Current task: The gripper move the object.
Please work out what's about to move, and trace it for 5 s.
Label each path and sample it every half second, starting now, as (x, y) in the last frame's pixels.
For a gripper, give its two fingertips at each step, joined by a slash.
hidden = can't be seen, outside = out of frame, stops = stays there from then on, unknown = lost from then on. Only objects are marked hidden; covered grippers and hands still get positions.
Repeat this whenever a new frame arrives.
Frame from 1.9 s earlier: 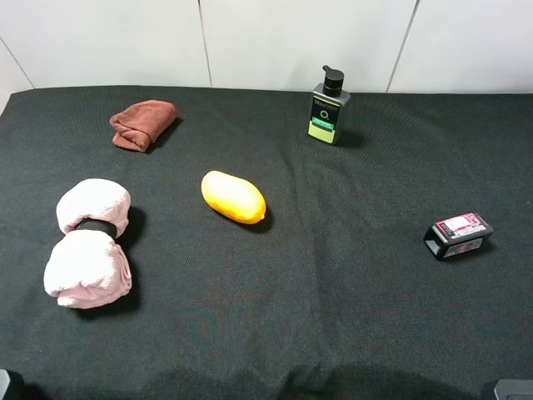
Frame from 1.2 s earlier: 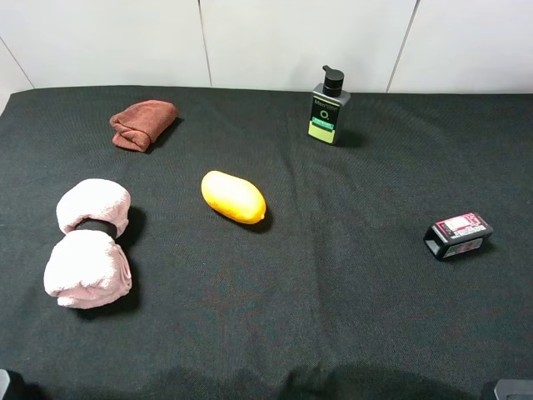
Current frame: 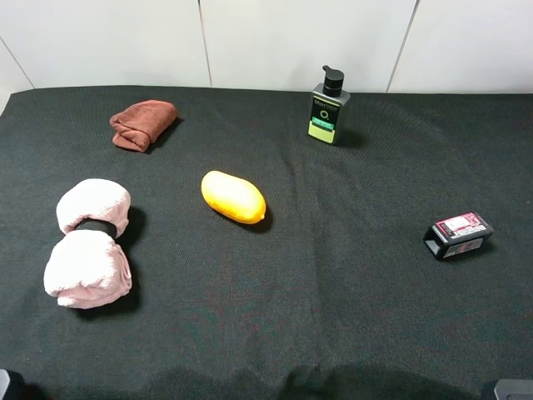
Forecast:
black two-finger gripper: outside outside outside outside outside outside (0, 191)/(35, 180) (0, 193)/(37, 183) (0, 199)/(37, 190) (0, 210)/(53, 202) (16, 210)/(74, 203)

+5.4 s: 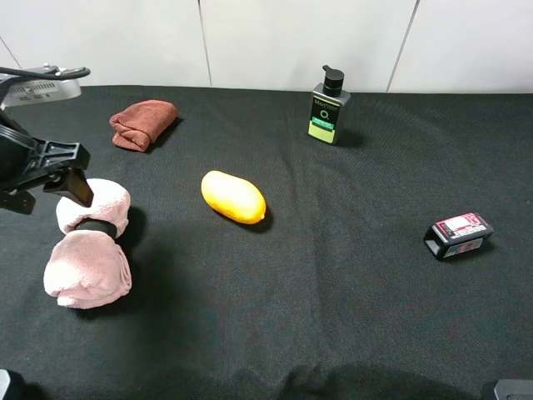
black two-finger gripper: (30, 211)/(90, 204) (28, 212)/(90, 207) (38, 221)/(99, 216) (54, 232)/(114, 228) (62, 240)/(121, 236) (62, 246)/(121, 243) (62, 248)/(122, 245) stops

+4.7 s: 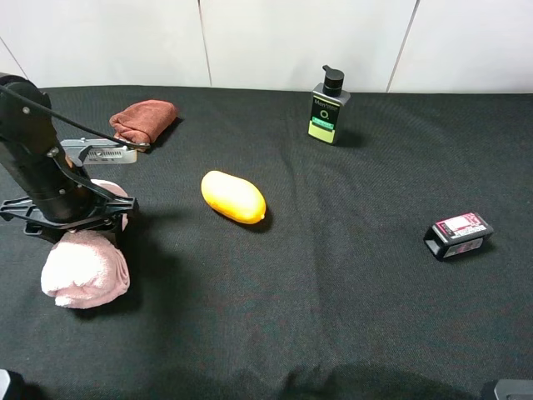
rolled pink towel with black band: (87, 246) (87, 245) (87, 245) (86, 243) (84, 234) (77, 195) (59, 160) (57, 117) (62, 99) (91, 91) (120, 83)
black two-finger gripper: (64, 249)/(121, 248) (67, 248)/(117, 248) (70, 247)/(115, 248) (70, 245)/(114, 246) (68, 235)/(112, 237) (58, 194)/(106, 198) (39, 158)/(93, 164) (35, 114)/(90, 120) (40, 94)/(96, 102) (71, 86)/(121, 94) (102, 78)/(146, 86)

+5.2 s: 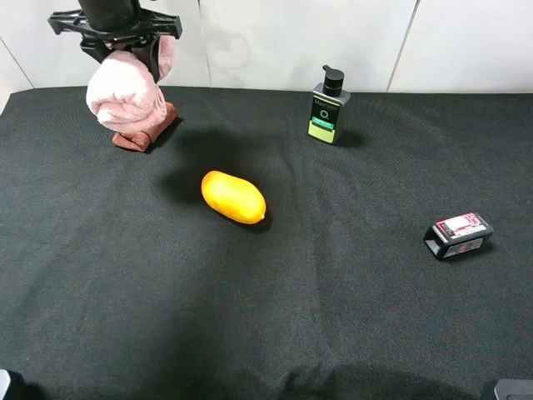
rolled pink towel with black band: (132, 80) (150, 90) (162, 100) (170, 112) (175, 119) (177, 123) (180, 127) (181, 130) stops
black two-finger gripper: (114, 75)/(157, 82) (134, 85)/(173, 92) (148, 97)/(184, 103) (156, 110)/(191, 115) (160, 118)/(195, 122) (163, 122)/(197, 127) (165, 127)/(199, 131) (162, 126)/(202, 132) (159, 126)/(205, 133) (137, 90)/(185, 98) (115, 55)/(166, 62)

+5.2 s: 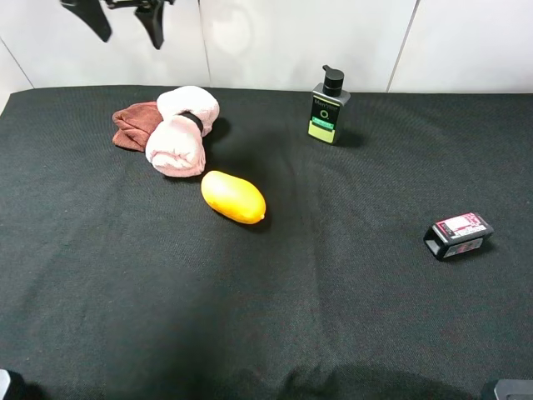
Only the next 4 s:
black two-finger gripper: (106, 41)/(158, 48) (32, 82)/(56, 82) outside outside outside outside outside outside outside

